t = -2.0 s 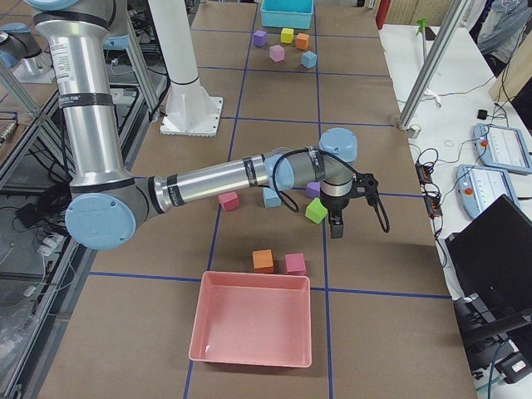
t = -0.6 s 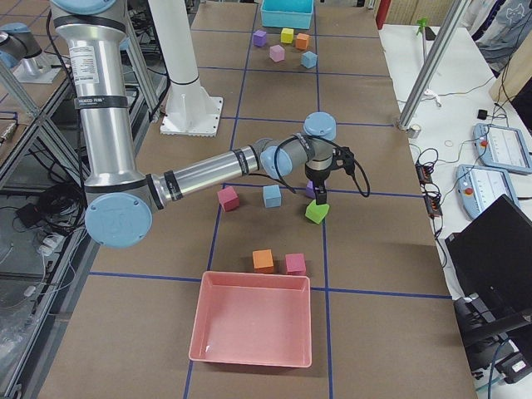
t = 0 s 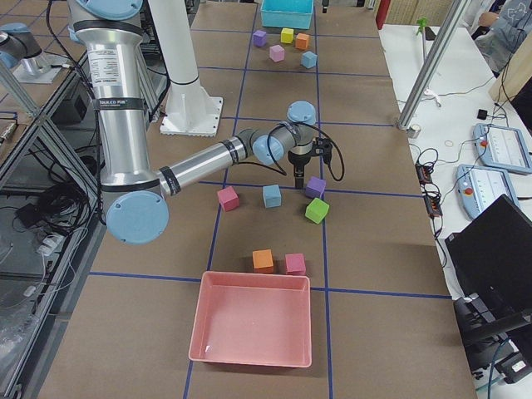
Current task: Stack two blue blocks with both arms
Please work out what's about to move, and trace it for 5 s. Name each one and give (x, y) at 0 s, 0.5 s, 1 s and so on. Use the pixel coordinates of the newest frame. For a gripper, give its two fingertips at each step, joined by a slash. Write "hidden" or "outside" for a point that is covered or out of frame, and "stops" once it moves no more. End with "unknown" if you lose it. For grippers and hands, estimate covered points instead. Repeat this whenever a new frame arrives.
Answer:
light blue block: (272, 196) (272, 196) (272, 196) (272, 196) (272, 196) (272, 196) (272, 195) (272, 193) (272, 191) (273, 184) (279, 164)
robot's left gripper: (323, 3)/(323, 11) (322, 9)/(324, 16) (320, 12)/(323, 20) (320, 13)/(323, 20) (320, 13)/(322, 21) (320, 14)/(322, 22) (319, 21)/(322, 29) (319, 30)/(322, 38) (319, 33)/(323, 41) (317, 37)/(322, 45) (315, 40)/(321, 48)
robot's right gripper: (298, 168)/(299, 187) (287, 173)/(289, 191) (280, 178)/(282, 196) (276, 181)/(279, 199) (274, 181)/(277, 199) (275, 185)/(277, 201) (275, 187)/(277, 200) (276, 187)/(277, 198) (275, 188)/(277, 197) (276, 180)/(278, 190) (283, 164)/(285, 174)

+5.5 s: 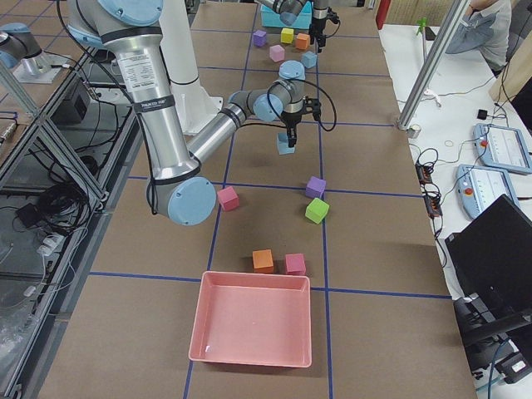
light blue block: (285, 144) (281, 125) (281, 117) (283, 112) (286, 110) (285, 113) (285, 115) stops
robot's left gripper: (312, 43)/(318, 51) (309, 49)/(316, 56) (308, 51)/(315, 58) (306, 54)/(313, 61) (307, 57)/(312, 62) (308, 56)/(312, 61) (309, 54)/(312, 59) (309, 54)/(312, 58) (309, 53)/(312, 57) (309, 50)/(312, 55) (315, 55)/(317, 60)
robot's right gripper: (290, 137)/(291, 146) (286, 119)/(287, 127) (285, 111)/(284, 119) (288, 107)/(287, 115) (292, 105)/(291, 112) (291, 112)/(291, 119) (288, 114)/(288, 120) (289, 112)/(288, 119) (290, 106)/(288, 118) (295, 101)/(294, 115) (307, 112)/(306, 128)

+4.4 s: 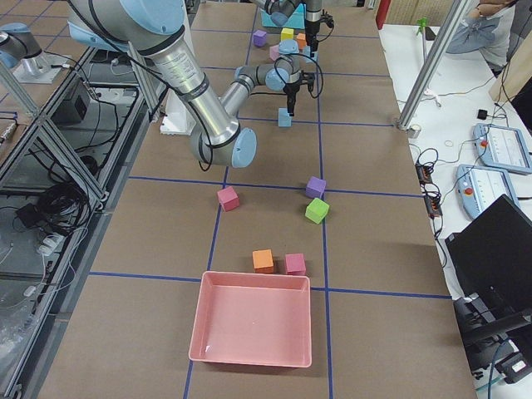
light blue block: (310, 54) (315, 57) (316, 67) (312, 76) (304, 85) (298, 94) (293, 100) (290, 102) (288, 104) stops
robot's left gripper: (309, 50)/(312, 55) (314, 52)/(316, 57) (318, 64)/(318, 70) (315, 72)/(314, 79) (304, 82)/(304, 89) (297, 92)/(296, 99) (296, 98)/(294, 105) (292, 100)/(291, 108) (290, 101)/(288, 109) (288, 102)/(286, 110) (287, 97)/(285, 108)
robot's right gripper: (294, 102)/(292, 115) (303, 107)/(302, 122) (316, 124)/(316, 142) (320, 141)/(321, 160) (319, 152)/(321, 171) stops

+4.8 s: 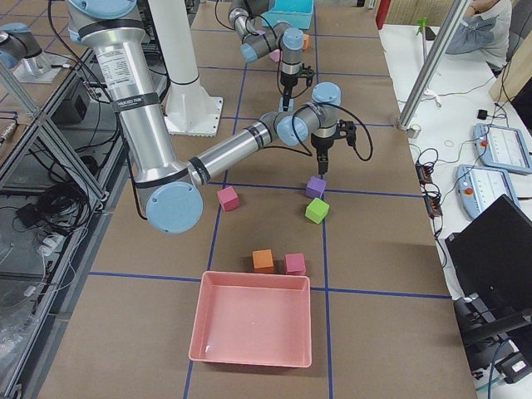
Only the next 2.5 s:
robot's left gripper: (288, 99)/(285, 109) (290, 94)/(287, 105) (311, 74)/(309, 84) (334, 34)/(330, 42) outside/(335, 9) outside
robot's right gripper: (319, 153)/(321, 173) (319, 152)/(322, 171) (320, 151)/(322, 170) (328, 161)/(330, 181) (335, 186)/(334, 209) (318, 213)/(316, 238)

